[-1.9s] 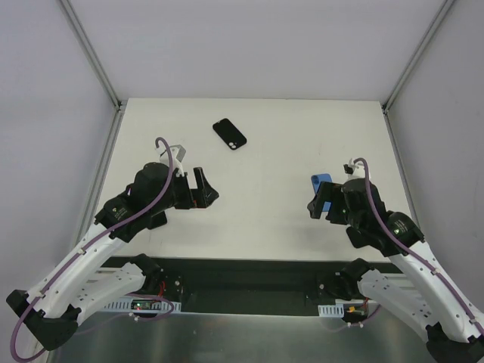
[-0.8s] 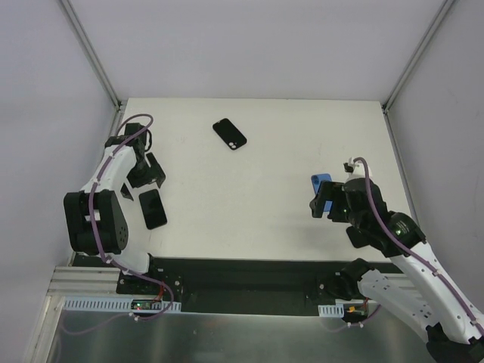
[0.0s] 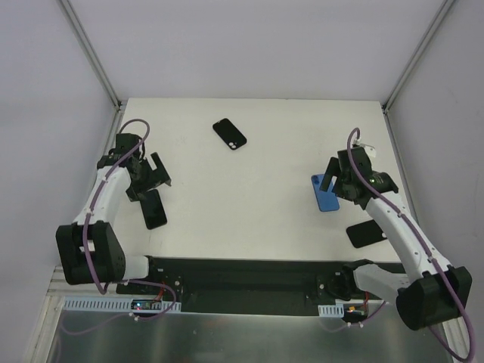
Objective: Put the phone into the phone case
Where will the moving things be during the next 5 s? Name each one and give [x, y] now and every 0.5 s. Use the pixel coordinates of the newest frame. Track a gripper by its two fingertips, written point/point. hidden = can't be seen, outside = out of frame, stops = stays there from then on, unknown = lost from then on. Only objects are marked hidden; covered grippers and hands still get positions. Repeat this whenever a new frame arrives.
black phone case: [230, 134] [230, 134] [230, 134] [227, 138] [223, 152] [223, 157] [223, 157] [223, 157] [223, 157] [223, 157] [222, 171]
robot's left gripper: [147, 197]/[170, 185] [169, 156]/[186, 147] [212, 121]/[220, 117] [224, 132]/[232, 127] [218, 159]/[229, 155] [218, 157]/[234, 157] [210, 153]/[221, 156] [214, 158]/[217, 158] [206, 155]/[213, 157] [207, 157]/[212, 159] [211, 168]/[211, 168]
robot's right gripper: [327, 187]/[354, 196] [310, 169]/[335, 177] [310, 178]/[335, 185] [308, 182]/[333, 188] [311, 188]/[337, 194] [315, 193]/[341, 199] [317, 197]/[343, 203] [317, 197]/[344, 203] [319, 198]/[345, 205] stops

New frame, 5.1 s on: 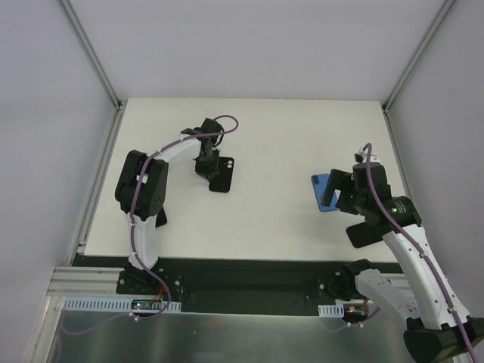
black phone case: [222, 175] [233, 195] stops
blue phone: [325, 192] [325, 192] [325, 192] [325, 192] [325, 192] [325, 192] [307, 193] [280, 190] [271, 191] [266, 193] [262, 196]
robot's left gripper: [212, 180]/[212, 181] [220, 205]/[225, 205] [209, 189]/[235, 185] [193, 199]/[218, 193] [192, 200]/[217, 195] [191, 198]/[216, 192] [199, 193]/[223, 187] [224, 171]/[242, 168] [245, 174]/[260, 170] [254, 177]/[263, 174] [261, 179]/[262, 178]
robot's right gripper: [323, 197]/[351, 204] [325, 191]/[353, 191] [321, 189]/[346, 184] [317, 196]/[340, 190] [314, 194]/[336, 190] [316, 193]/[333, 191] [299, 193]/[314, 192] [273, 188]/[285, 189] [265, 189]/[276, 189] [260, 191]/[271, 191] [259, 195]/[272, 194]

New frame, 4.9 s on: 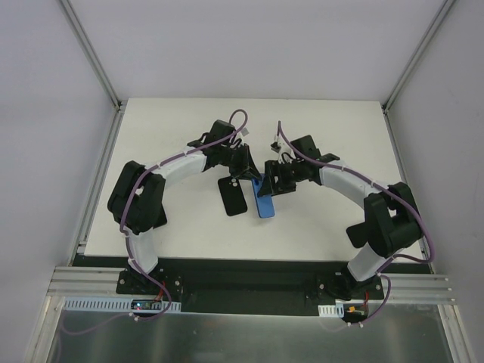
black phone case: [232, 195] [232, 195] [232, 195] [232, 195] [232, 195] [232, 195] [232, 195] [233, 195] [238, 198] [245, 208] [247, 213]
blue phone: [262, 196] [262, 197] [264, 197] [266, 197] [268, 196] [271, 191] [270, 184] [253, 186] [252, 189] [257, 198] [255, 205]
robot's left gripper: [261, 178]/[262, 178] [260, 180]/[261, 179] [258, 180]/[259, 179] [257, 181]/[258, 180] [252, 184]/[259, 178] [221, 159]/[236, 147] [205, 180]/[215, 174] [218, 190]/[225, 187] [228, 195]/[230, 194] [234, 210]/[238, 208] [233, 209]/[233, 209]
robot's right gripper: [259, 195]/[270, 194] [257, 204]/[276, 192] [257, 211]/[268, 199] [263, 204]/[266, 201] [268, 200]/[268, 200] [272, 200]/[272, 200] [275, 190]/[275, 190] [257, 189]/[258, 189] [258, 193]/[258, 193] [266, 201]/[266, 201] [263, 208]/[263, 208]

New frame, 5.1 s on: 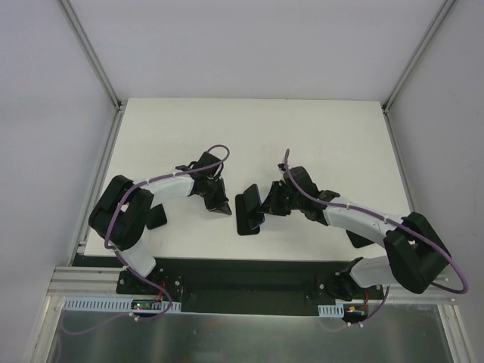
black phone case: [247, 214] [246, 212] [244, 211] [242, 211] [241, 211] [243, 212] [243, 212] [243, 212] [248, 215] [257, 219] [257, 220]
blue phone: [254, 206] [248, 207] [244, 208] [242, 208] [241, 209] [243, 212] [243, 212] [243, 212] [248, 215] [257, 219] [257, 220]
robot's left gripper: [231, 213]/[232, 212] [233, 217]/[233, 217] [234, 217]/[234, 217] [228, 207]/[229, 207] [227, 206]/[227, 206] [226, 201]/[227, 201] [229, 198]/[234, 197] [232, 203]/[237, 202] [236, 207]/[238, 206] [237, 215]/[245, 213] [239, 214]/[245, 212]
robot's right gripper: [259, 210]/[259, 210] [256, 214]/[256, 214] [249, 213]/[249, 213] [248, 213]/[248, 213] [245, 214]/[246, 214] [253, 219]/[261, 219] [257, 213]/[263, 214] [252, 216]/[256, 216] [255, 220]/[263, 221] [262, 213]/[278, 214] [261, 215]/[274, 216]

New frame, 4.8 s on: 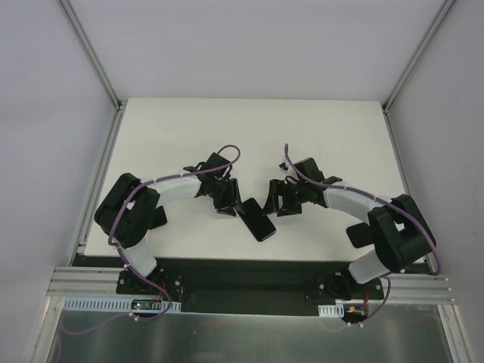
robot's left gripper: [237, 214]/[244, 212] [244, 215]/[245, 214] [244, 215]/[245, 215] [244, 216]/[245, 215] [244, 216]/[245, 215] [237, 212]/[248, 208] [239, 203]/[249, 200] [249, 203]/[253, 201] [254, 202]/[255, 202] [256, 200]/[256, 200] [258, 200]/[258, 200]
robot's right gripper: [262, 213]/[277, 214] [256, 215]/[268, 218] [253, 211]/[263, 216] [257, 214]/[260, 216] [256, 216]/[260, 218] [258, 213]/[259, 214] [261, 208]/[262, 208] [261, 211]/[261, 211] [261, 215]/[261, 214] [263, 229]/[262, 228] [264, 231]/[263, 230]

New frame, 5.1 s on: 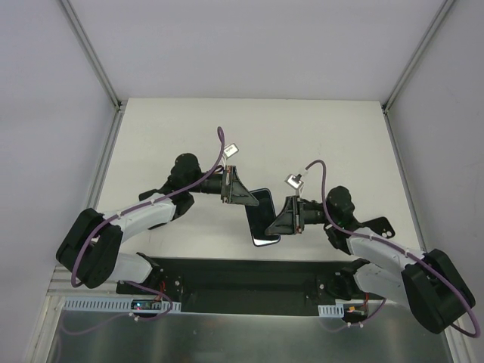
black phone case: [262, 217] [261, 213] [259, 209] [258, 208] [255, 215] [254, 219] [255, 220] [256, 221] [261, 207] stops
blue phone: [262, 217] [261, 213] [259, 209] [258, 208] [255, 215] [254, 219] [255, 220] [256, 221] [261, 207] stops
robot's left gripper: [258, 200]/[258, 200] [256, 200]/[256, 199] [253, 201]/[253, 200] [257, 200]/[257, 200] [254, 209]/[254, 209] [254, 211]/[254, 211] [254, 213]/[254, 213] [256, 214]/[256, 214] [261, 202]/[262, 202] [262, 196]/[262, 196] [260, 197]/[261, 197]
robot's right gripper: [264, 231]/[263, 231] [265, 231]/[265, 231] [263, 222]/[263, 222] [262, 221]/[263, 219] [264, 198]/[268, 197] [263, 198]/[265, 196] [265, 198]/[265, 198] [265, 202]/[266, 201] [265, 227]/[268, 222] stops

